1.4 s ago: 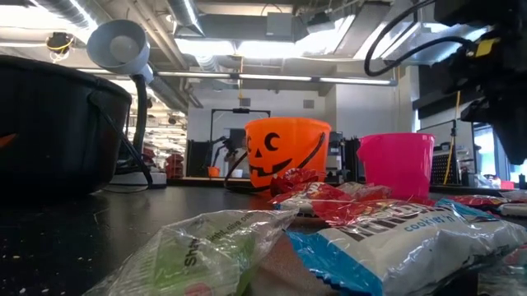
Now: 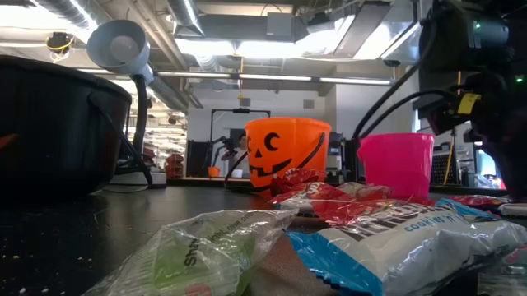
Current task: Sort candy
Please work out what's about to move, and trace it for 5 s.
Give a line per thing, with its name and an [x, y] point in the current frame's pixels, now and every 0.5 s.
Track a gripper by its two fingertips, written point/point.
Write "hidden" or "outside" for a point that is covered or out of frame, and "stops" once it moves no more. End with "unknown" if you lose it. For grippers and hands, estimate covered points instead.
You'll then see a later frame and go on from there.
orange candy in clear wrapper: [516, 197] [467, 142] [417, 88] [399, 57] [402, 44] [404, 58] [406, 89] hidden hidden hidden hidden
black robot gripper: [512, 198]/[522, 201] [461, 140]/[469, 143] [410, 82]/[416, 85] [391, 46]/[396, 49] [394, 34]/[401, 37] [397, 50]/[403, 53] [399, 83]/[403, 86] [393, 92]/[399, 97] [385, 95]/[394, 101] [397, 103]/[407, 108] [409, 111]/[421, 116]

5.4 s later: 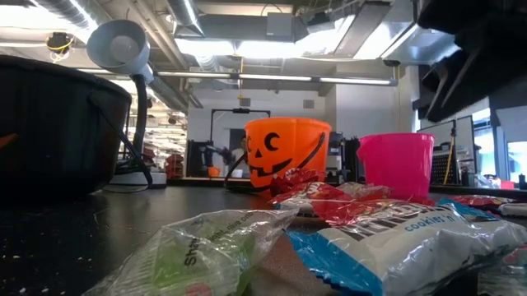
red candy in clear wrapper: [375, 193] [375, 193] [375, 193] [375, 193] [381, 194] [381, 163] [380, 137] [384, 151] [387, 181] [382, 191] [381, 194]
orange-pink candy in clear wrapper: [356, 192] [356, 192] [356, 192] [356, 193] [361, 191] [361, 156] [359, 128] [361, 144] [362, 173] [359, 188] [357, 194]
black robot gripper: [418, 118]/[431, 122] [363, 117]/[368, 121] [358, 149]/[365, 154] [353, 181]/[361, 188] [367, 192]/[373, 197] [369, 160]/[374, 163] [365, 133]/[369, 136] [366, 150]/[371, 152] [370, 177]/[375, 179] [376, 183]/[382, 186] [381, 184]/[387, 189]

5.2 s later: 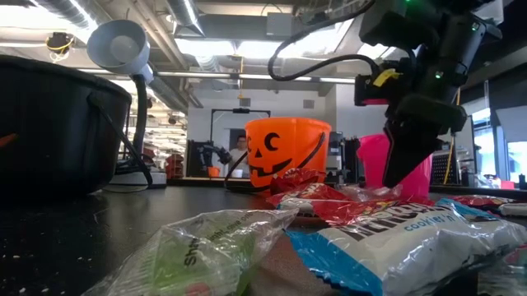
red candy in clear wrapper: [382, 194] [383, 194] [383, 186] [382, 144] [384, 85] hidden hidden hidden hidden hidden hidden
black robot gripper: [382, 183]/[388, 188] [384, 180]/[390, 187] [387, 185]/[393, 189] [385, 142]/[389, 146] [389, 88]/[393, 91] [406, 115]/[414, 114] [371, 72]/[377, 82] [374, 43]/[373, 59] [366, 35]/[363, 55] [361, 92]/[364, 100] [358, 148]/[363, 154]

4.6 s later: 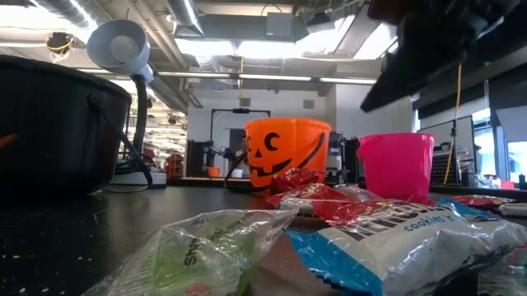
orange-pink candy in clear wrapper: [357, 194] [357, 194] [358, 192] [364, 152] [379, 99] [391, 107] hidden hidden hidden hidden hidden
black robot gripper: [361, 107]/[365, 112] [357, 159]/[362, 164] [359, 190]/[366, 196] [371, 149]/[378, 155] [382, 93]/[386, 97] [390, 104]/[395, 107] [384, 93]/[390, 100] [422, 114]/[431, 121] [456, 157]/[466, 161] [464, 193]/[472, 198] [467, 198]/[473, 201]

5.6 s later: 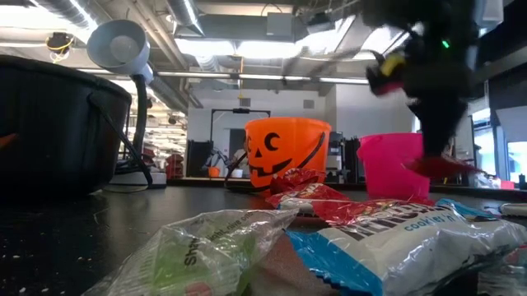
red candy packet: [441, 167] [352, 75] [311, 49] hidden hidden hidden hidden hidden hidden hidden hidden
red Skittles packet: [294, 183] [294, 183] [294, 183] [294, 183] [294, 183] [294, 183] [294, 183] [294, 183] [290, 183] [276, 185] [276, 185]
black robot gripper: [429, 160]/[435, 161] [347, 63]/[352, 66] [306, 41]/[312, 44] [300, 43]/[305, 47] [300, 46]/[304, 50] [315, 35]/[320, 39] [332, 60]/[339, 66] [315, 136]/[323, 144] [305, 161]/[311, 165] [307, 182]/[314, 185] [292, 170]/[300, 173]

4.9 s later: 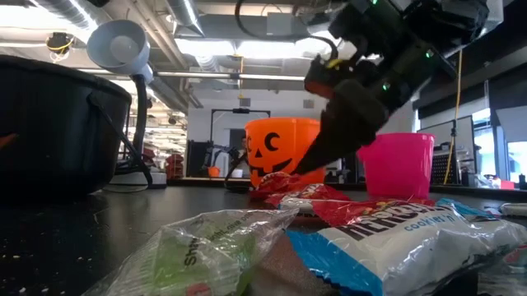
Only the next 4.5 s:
red Skittles packet: [276, 185] [276, 185] [276, 185] [270, 185] [259, 186] [255, 186] [251, 186] [247, 187] [247, 183] [252, 132]
red packet with white lettering: [310, 197] [310, 197] [310, 197] [309, 197] [306, 197] [302, 197] [298, 197] [289, 197] [282, 194] [282, 197]
black robot gripper: [291, 173]/[298, 174] [295, 157]/[307, 169] [295, 156]/[306, 174] [288, 167]/[300, 184] [276, 173]/[289, 188] [270, 172]/[280, 188] [263, 170]/[271, 188] [254, 170]/[261, 186] [255, 176]/[260, 180] [260, 126]/[265, 131]

